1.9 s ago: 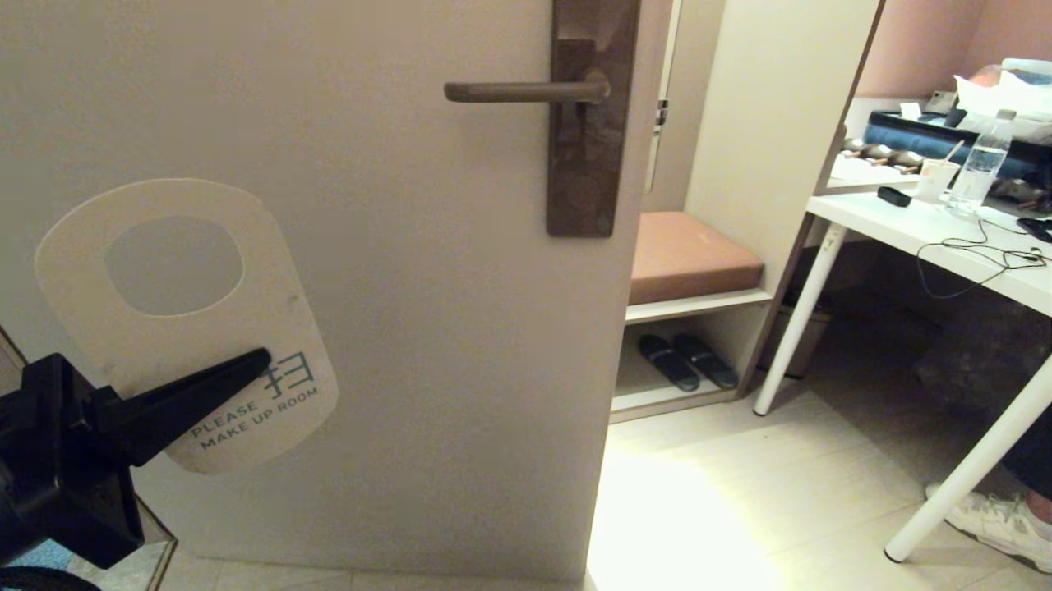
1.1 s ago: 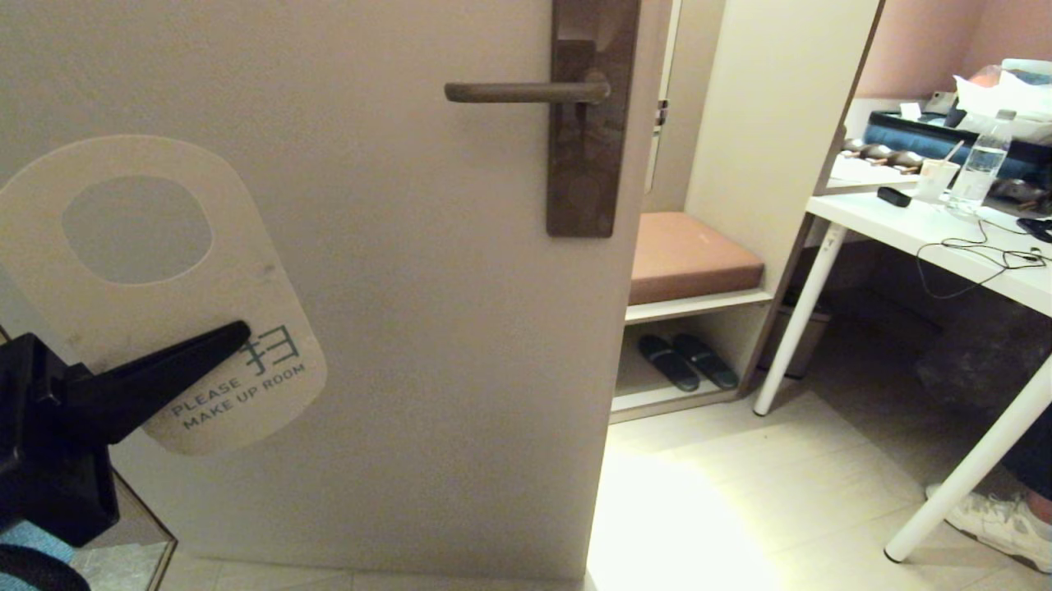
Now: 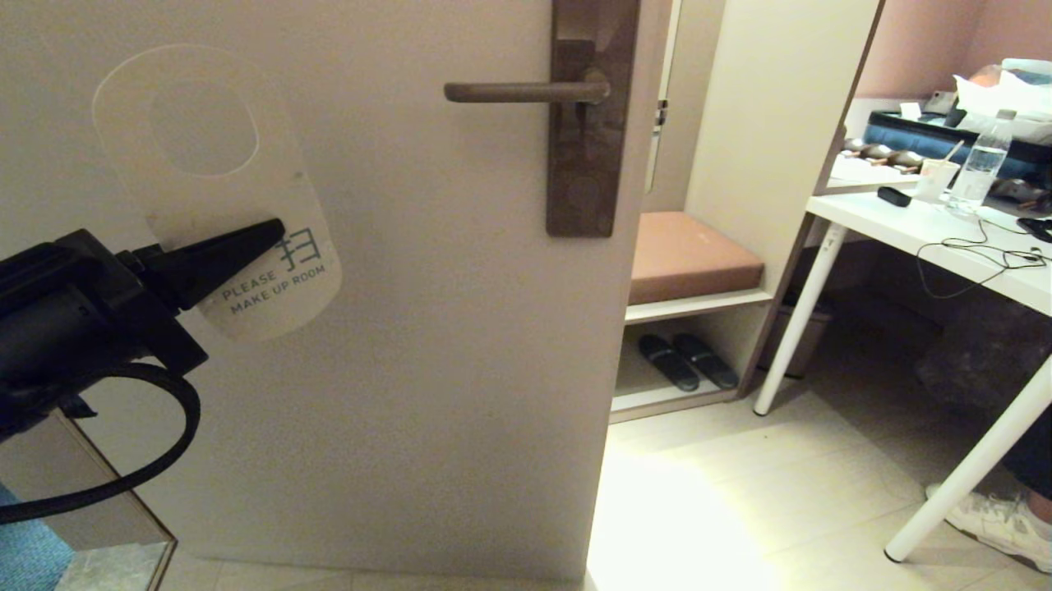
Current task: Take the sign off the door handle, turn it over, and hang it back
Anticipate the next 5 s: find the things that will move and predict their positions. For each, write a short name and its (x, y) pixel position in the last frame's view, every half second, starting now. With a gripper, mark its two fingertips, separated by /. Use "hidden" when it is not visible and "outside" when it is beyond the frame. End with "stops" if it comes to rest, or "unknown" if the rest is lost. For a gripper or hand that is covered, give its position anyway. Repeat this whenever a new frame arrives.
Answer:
double-sided door hanger sign: (217, 194) (237, 190) (256, 187) (300, 166) (333, 149) (362, 133) (386, 134) (408, 136) (416, 135) (421, 133) (432, 135)
robot's left gripper: (277, 232)/(279, 233) (281, 241)/(284, 242) (291, 218)/(293, 218) (329, 198)/(331, 199) (350, 175)/(353, 175) (383, 167)/(386, 167) (414, 177)/(417, 177) (422, 172)/(425, 173) (426, 168)/(429, 169) (438, 159)/(441, 160) (449, 165)/(452, 166)

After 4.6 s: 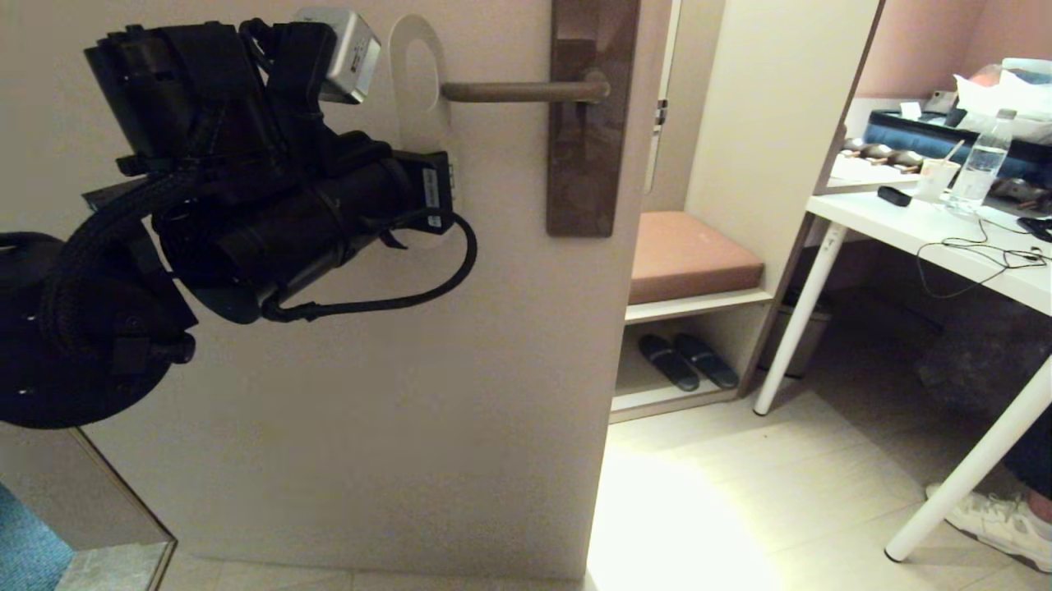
double-sided door hanger sign: (422, 133) (435, 135) (447, 138) (457, 140) (474, 142) (503, 144) (521, 146) (528, 152) (535, 158) stops
robot's left gripper: (441, 159)/(444, 159) (451, 166)/(454, 167) (462, 164)/(465, 164) (464, 161)/(467, 162) (485, 166)/(488, 167) (511, 173)/(515, 173) (537, 172)/(540, 172) (552, 171)/(554, 171) (533, 167)/(576, 176) (520, 161)/(602, 177) (485, 155)/(588, 176)

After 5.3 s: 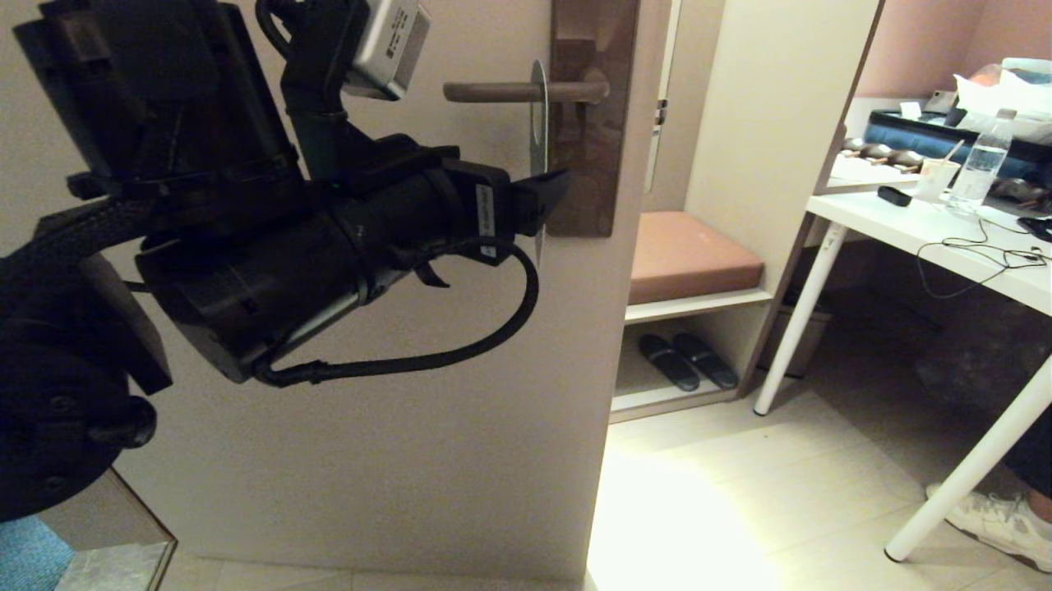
double-sided door hanger sign: (539, 163) (539, 163) (539, 163) (538, 163) (537, 163) (536, 162) (533, 161) (535, 161) (545, 161) (555, 161) (567, 162)
robot's left gripper: (457, 155)/(568, 178) (437, 148)/(558, 172) (458, 154)/(548, 173) (512, 167)/(515, 167) (538, 149)/(540, 150) (552, 160)/(555, 160) (560, 162)/(562, 163) (571, 160)/(574, 160) (580, 167)/(582, 168) (584, 161)/(587, 162) (560, 158)/(562, 159)

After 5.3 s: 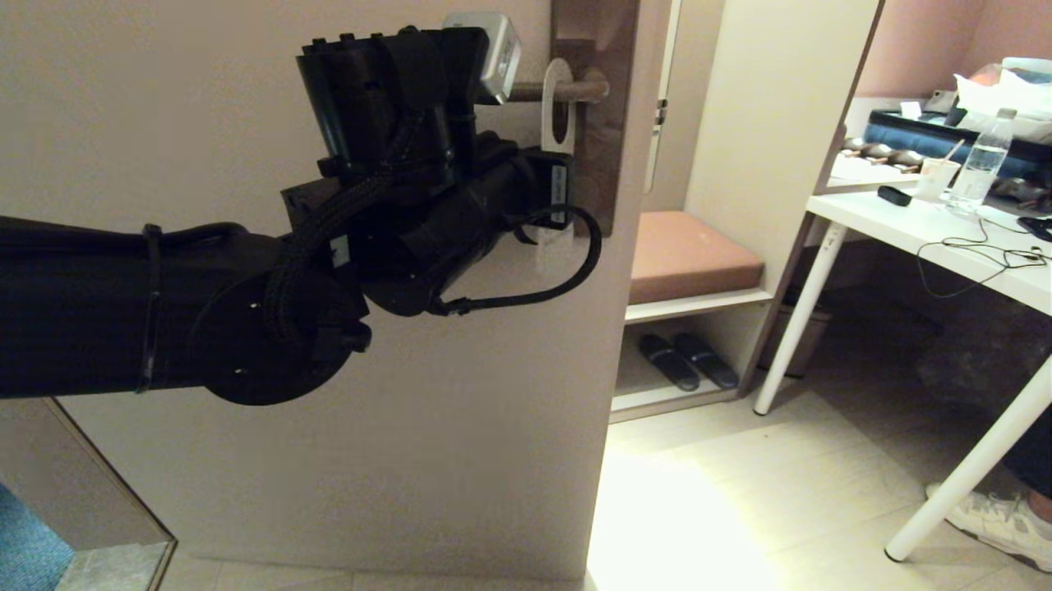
double-sided door hanger sign: (557, 164) (564, 164) (574, 164) (580, 163) (588, 162) stops
robot's left gripper: (547, 156)/(549, 156) (549, 157)/(551, 157) (564, 157)/(566, 157) (579, 153)/(581, 153) (598, 151)/(600, 152) (613, 145)/(615, 145) (620, 162)/(622, 162) (618, 140)/(620, 140) (616, 138)/(619, 138) (618, 141)/(620, 141) (604, 150)/(607, 150)

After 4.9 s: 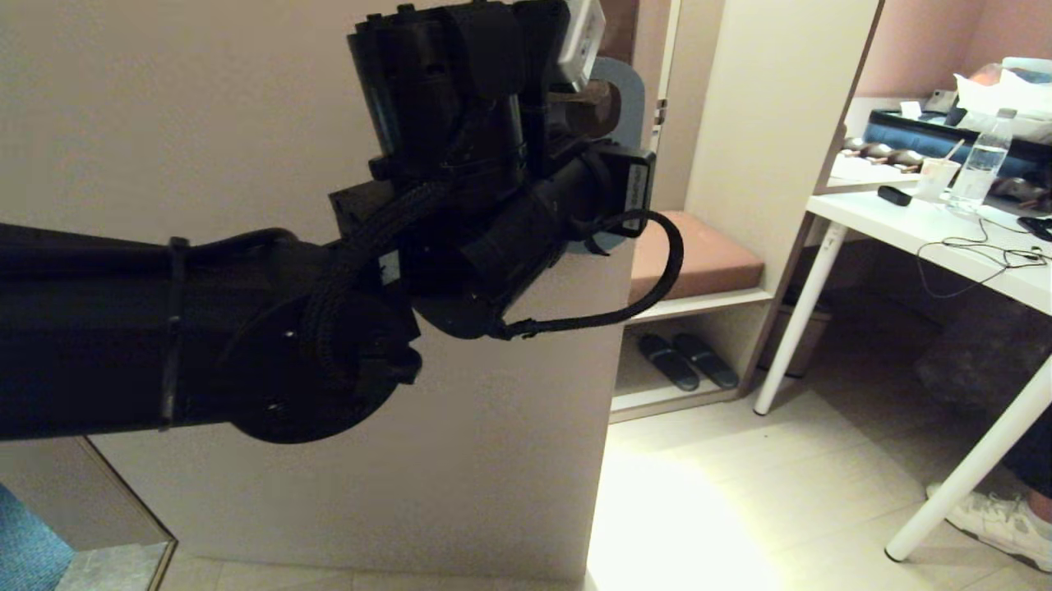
robot's left gripper: (611, 149)/(614, 150) (530, 168)/(532, 169) (423, 222)/(425, 223) (293, 345)/(296, 345) (134, 487)/(137, 487) outside outside outside outside outside outside

